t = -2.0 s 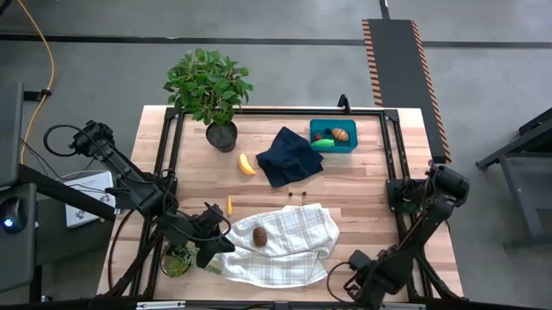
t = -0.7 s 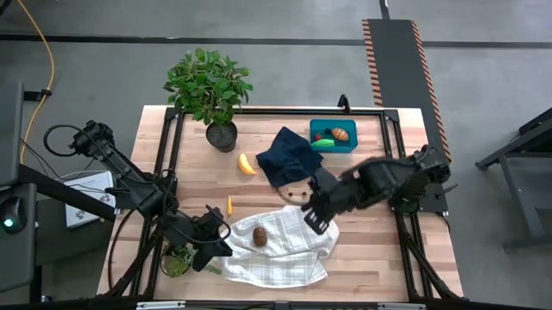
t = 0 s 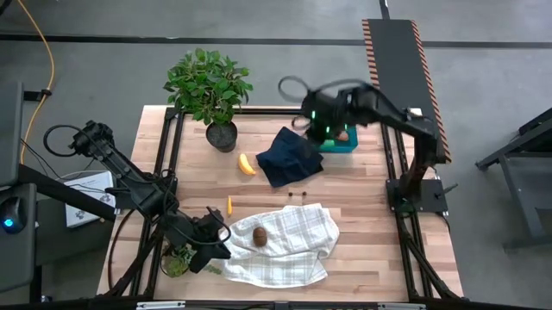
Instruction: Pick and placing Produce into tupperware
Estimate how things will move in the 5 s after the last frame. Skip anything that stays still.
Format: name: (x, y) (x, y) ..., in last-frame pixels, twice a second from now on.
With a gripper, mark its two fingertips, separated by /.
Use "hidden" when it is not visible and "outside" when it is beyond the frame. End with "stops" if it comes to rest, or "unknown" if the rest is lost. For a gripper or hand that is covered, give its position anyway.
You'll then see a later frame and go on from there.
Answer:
robot's left gripper: (231, 254)/(231, 256) (253, 218)/(253, 219) (256, 208)/(257, 209) (256, 209)/(256, 210) (256, 208)/(257, 210) (256, 207)/(257, 209) (257, 207)/(257, 208) (257, 206)/(257, 208) (257, 206)/(257, 208) (255, 206)/(256, 208) (248, 200)/(249, 202)
robot's right gripper: (310, 137)/(313, 134) (332, 93)/(336, 91) (324, 102)/(327, 100) (320, 102)/(323, 100) (327, 118)/(330, 115) (332, 134)/(335, 132) (327, 130)/(331, 128) (327, 130)/(332, 127) (324, 124)/(329, 121) (302, 130)/(305, 126) (295, 171)/(296, 166)

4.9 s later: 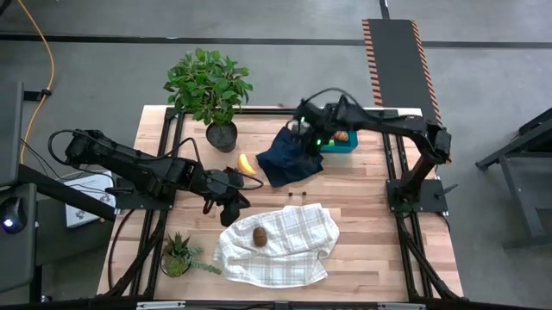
robot's left gripper: (249, 203)/(250, 205) (247, 196)/(248, 198) (247, 196)/(248, 198) (248, 194)/(249, 196) (250, 186)/(251, 188) stops
robot's right gripper: (295, 166)/(297, 161) (304, 183)/(304, 177) (306, 184)/(308, 179) (315, 176)/(317, 172) (322, 177)/(325, 173) (325, 185)/(327, 180) (319, 193)/(320, 188) (312, 194)/(313, 189) (304, 193)/(306, 188) stops

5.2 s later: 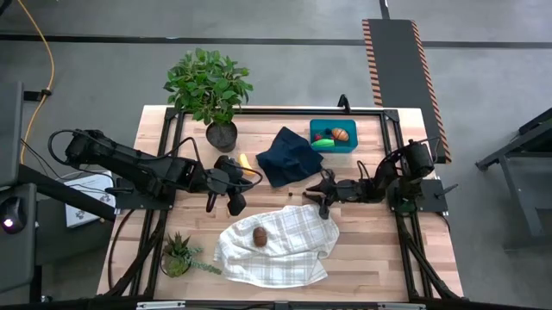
small dark grape: (304, 194) (304, 194) (304, 193) (302, 187) (302, 169) (305, 146) (299, 140) (302, 128) hidden hidden hidden
robot's right gripper: (304, 196)/(305, 190) (301, 196)/(302, 190) (302, 195)/(303, 191) (300, 193)/(300, 191) (298, 171)/(299, 169) (303, 142)/(304, 140) (294, 141)/(295, 140) (292, 123)/(293, 122) (323, 104)/(325, 102) (337, 98)/(339, 97) (334, 105)/(337, 104)

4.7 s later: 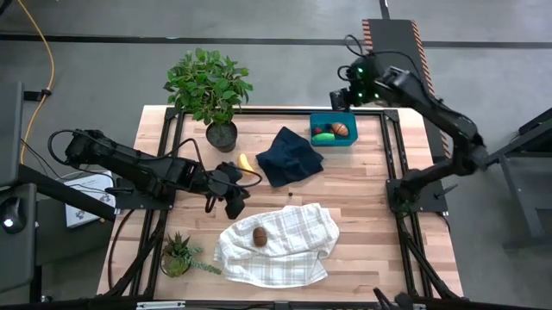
robot's right gripper: (336, 100)/(339, 99) (331, 110)/(333, 109) (330, 120)/(333, 120) (329, 120)/(333, 118) (311, 109)/(315, 106) (311, 126)/(314, 123) (313, 166)/(314, 162) (299, 179)/(300, 174) (296, 190)/(296, 185) stops

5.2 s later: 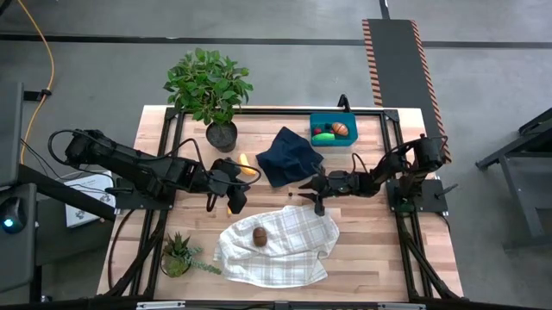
robot's right gripper: (298, 194)/(298, 189) (294, 196)/(294, 190) (293, 197)/(293, 192) (293, 197)/(293, 192) (291, 193)/(291, 187) (294, 186)/(295, 181) (291, 189)/(291, 184) (287, 193)/(287, 188) (288, 197)/(289, 188) stops

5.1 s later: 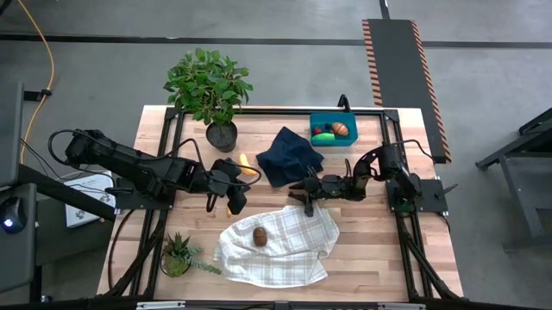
small dark grape: (291, 195) (290, 192) (285, 191) (287, 178) (296, 158) (304, 138) hidden hidden hidden hidden hidden
robot's left gripper: (249, 186)/(250, 188) (249, 186)/(250, 188) (249, 186)/(250, 188) (249, 187)/(250, 188) (249, 191)/(250, 192) (249, 191)/(250, 193) (249, 191)/(250, 193) (249, 191)/(250, 193) (248, 192)/(249, 193) (247, 192)/(248, 193) (242, 213)/(242, 214)
robot's right gripper: (290, 197)/(290, 191) (290, 196)/(290, 193) (285, 194)/(285, 191) (274, 185)/(274, 183) (280, 158)/(281, 156) (300, 138)/(301, 136) (313, 113)/(316, 111) (325, 116)/(327, 116) (327, 128)/(330, 128) (327, 128)/(333, 126) (302, 130)/(305, 127)

